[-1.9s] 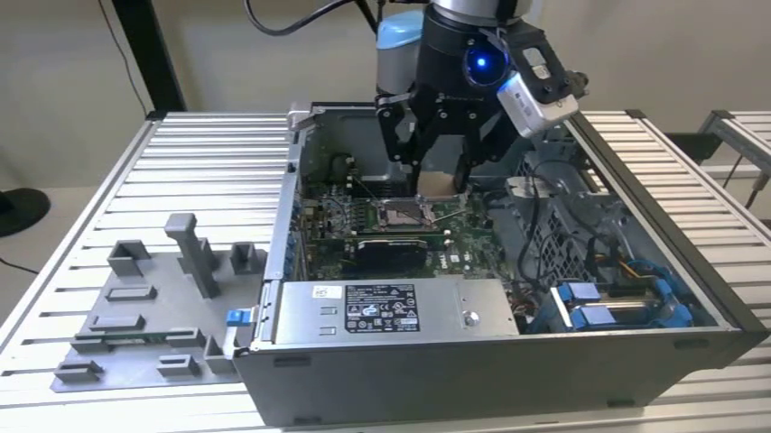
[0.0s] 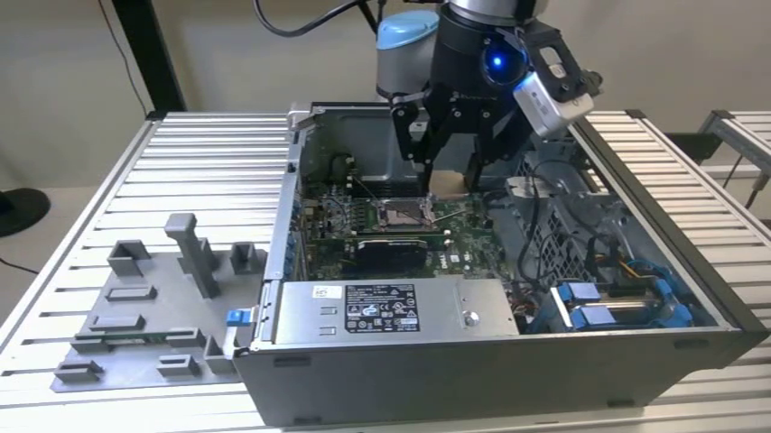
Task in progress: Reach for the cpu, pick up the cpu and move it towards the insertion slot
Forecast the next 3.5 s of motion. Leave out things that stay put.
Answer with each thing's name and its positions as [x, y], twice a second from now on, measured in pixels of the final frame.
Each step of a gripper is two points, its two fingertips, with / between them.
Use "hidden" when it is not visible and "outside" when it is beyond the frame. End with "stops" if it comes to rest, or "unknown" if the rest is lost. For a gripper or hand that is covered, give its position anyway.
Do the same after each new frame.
square CPU chip: [448, 184] [446, 179] [443, 171] [439, 159] [435, 148] [430, 137] [424, 131] [417, 126]
gripper: [453, 186]/[453, 186] [451, 181]/[451, 181] [447, 171]/[447, 171] [444, 160]/[444, 160] [439, 150]/[439, 150] [435, 140]/[435, 140] [431, 131]/[431, 131] [423, 128]/[423, 128]

